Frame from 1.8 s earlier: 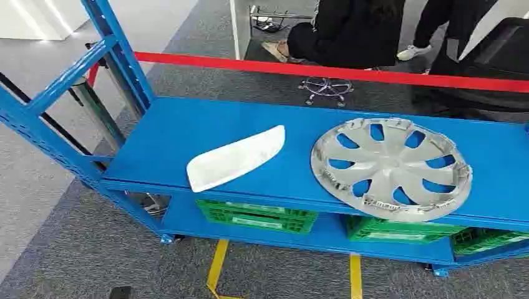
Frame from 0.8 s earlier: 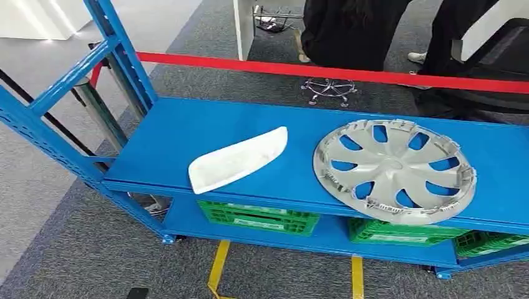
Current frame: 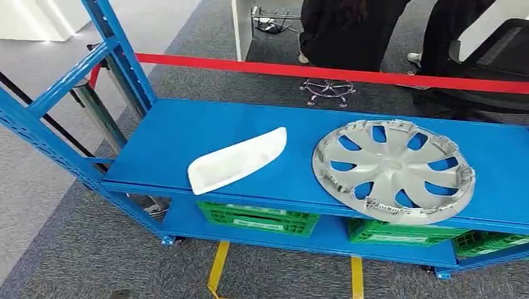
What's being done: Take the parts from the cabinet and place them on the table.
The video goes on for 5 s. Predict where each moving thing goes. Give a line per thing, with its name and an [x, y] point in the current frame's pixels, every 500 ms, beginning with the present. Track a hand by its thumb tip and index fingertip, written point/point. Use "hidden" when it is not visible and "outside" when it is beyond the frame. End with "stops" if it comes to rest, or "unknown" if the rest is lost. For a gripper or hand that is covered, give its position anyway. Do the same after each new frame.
gray wheel hubcap: [393, 172] [393, 172] [393, 172] [393, 172] [393, 172] [393, 172] [390, 168] [387, 165] [381, 167] [372, 172] [363, 177]
right robot hand: outside outside outside [506, 280]/[513, 235] [479, 260]/[488, 218] [442, 234]/[448, 197] [423, 219]/[429, 188] [414, 212]/[419, 191] [406, 214]/[408, 194] [397, 219]/[396, 193] [387, 223]/[384, 191]

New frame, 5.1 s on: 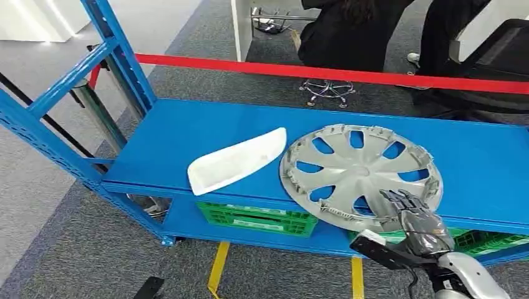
gray wheel hubcap: [361, 178] [361, 178] [362, 174] [374, 169] [365, 188] [362, 186] [403, 191] [400, 196] [377, 200] [364, 201] [352, 199]
right robot hand: [385, 224]/[381, 191] [386, 221]/[384, 189] [385, 214]/[384, 186] [380, 212]/[380, 201] [376, 235]/[371, 218] [397, 268]/[403, 241] [413, 263]/[446, 247] [401, 258]/[437, 246] [378, 253]/[409, 243] [368, 251]/[398, 242] [358, 244]/[387, 237]

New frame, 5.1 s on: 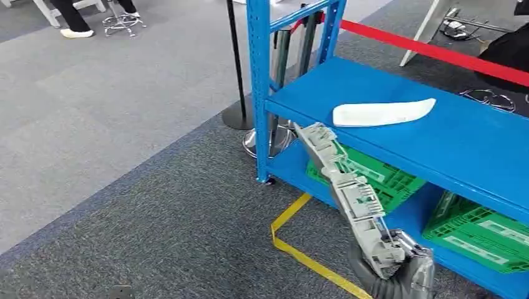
gray wheel hubcap: [350, 198] [339, 198] [333, 199] [334, 200] [334, 199] [335, 199] [325, 196] [309, 193] [260, 198] stops
right robot hand: [355, 243]/[385, 235] [346, 239]/[375, 231] [342, 239]/[370, 232] [343, 240]/[371, 233] [344, 240]/[369, 230] [345, 240]/[368, 227] [339, 238]/[359, 223] [327, 235]/[344, 218] [308, 242]/[299, 223] stops

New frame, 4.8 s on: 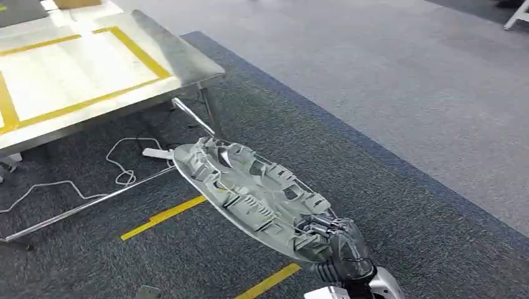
gray wheel hubcap: [257, 201] [255, 200] [254, 200] [264, 192] [290, 173] [299, 167] [319, 163] [368, 154] [374, 151] [373, 152] [321, 156]
right robot hand: [307, 244]/[297, 223] [307, 245]/[296, 224] [307, 245]/[296, 224] [311, 242]/[307, 219] [322, 233]/[336, 206] [315, 224]/[341, 202] [328, 217]/[356, 201] [363, 204]/[395, 200] [367, 203]/[398, 201] [365, 203]/[397, 199] [334, 207]/[339, 186]

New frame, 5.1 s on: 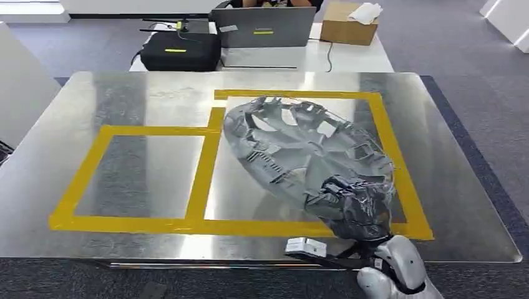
gray wheel hubcap: [308, 157] [279, 158] [279, 153] [288, 150] [288, 154] [289, 154] [278, 146] [277, 135] [277, 118] [256, 102] [214, 89]
right robot hand: [326, 208]/[324, 183] [285, 190]/[275, 173] [290, 187]/[280, 167] [316, 184]/[317, 152] [331, 189]/[334, 149] [385, 236]/[386, 178] [405, 253]/[414, 199] [418, 264]/[433, 214] [422, 266]/[438, 217] [438, 264]/[453, 226] outside

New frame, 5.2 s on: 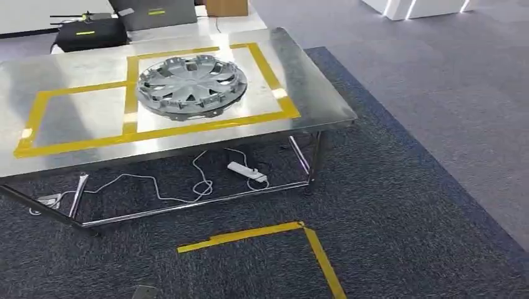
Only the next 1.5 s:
gray wheel hubcap: [192, 85] [133, 79] [73, 86] [23, 98]

